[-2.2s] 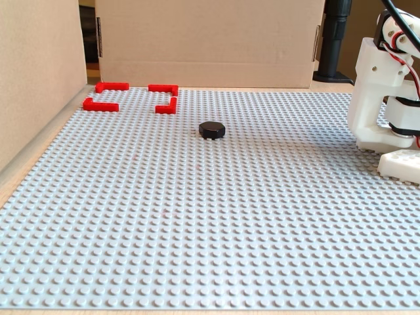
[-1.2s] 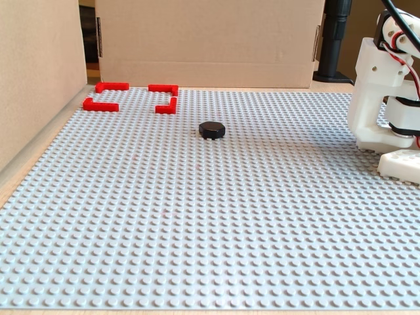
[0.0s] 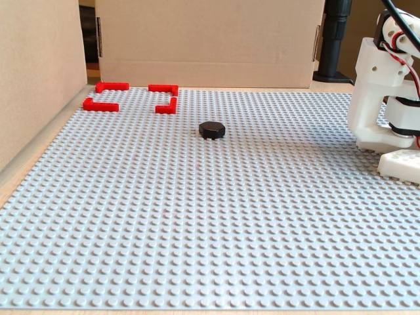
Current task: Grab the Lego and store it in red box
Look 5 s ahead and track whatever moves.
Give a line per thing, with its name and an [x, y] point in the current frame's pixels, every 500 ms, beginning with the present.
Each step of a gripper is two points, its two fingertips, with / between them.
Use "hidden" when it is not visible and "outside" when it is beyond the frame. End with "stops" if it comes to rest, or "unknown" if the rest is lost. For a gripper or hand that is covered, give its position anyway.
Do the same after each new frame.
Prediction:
white robot gripper: outside outside outside outside outside [236, 59]/[231, 52] [219, 91]/[213, 80] [216, 118]/[212, 107] [213, 132]/[208, 120] [211, 133]/[206, 121] [215, 135]/[210, 121]

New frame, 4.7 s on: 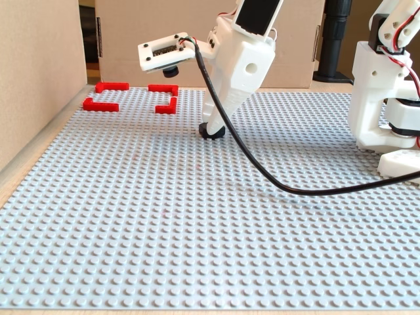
black octagonal Lego piece: [212, 130] [213, 131] [211, 133] [205, 133] [204, 133] [204, 133] [204, 133] [202, 127] [186, 94] [170, 61] [164, 80]
white robot gripper: [211, 133]/[206, 121] [218, 137]/[212, 122] [223, 139]/[217, 125] [220, 138]/[214, 121] [216, 141]/[206, 115] [211, 144]/[199, 117] [208, 145]/[198, 121] [204, 138]/[197, 120] [185, 102]/[184, 88] [166, 66]/[171, 56] [159, 84]/[166, 76]

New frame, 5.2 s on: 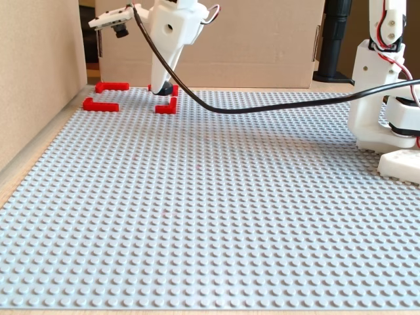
black octagonal Lego piece: [162, 88] [158, 100] stops
white robot gripper: [156, 92]/[164, 83] [156, 82]/[167, 74] outside outside outside outside outside outside outside outside outside

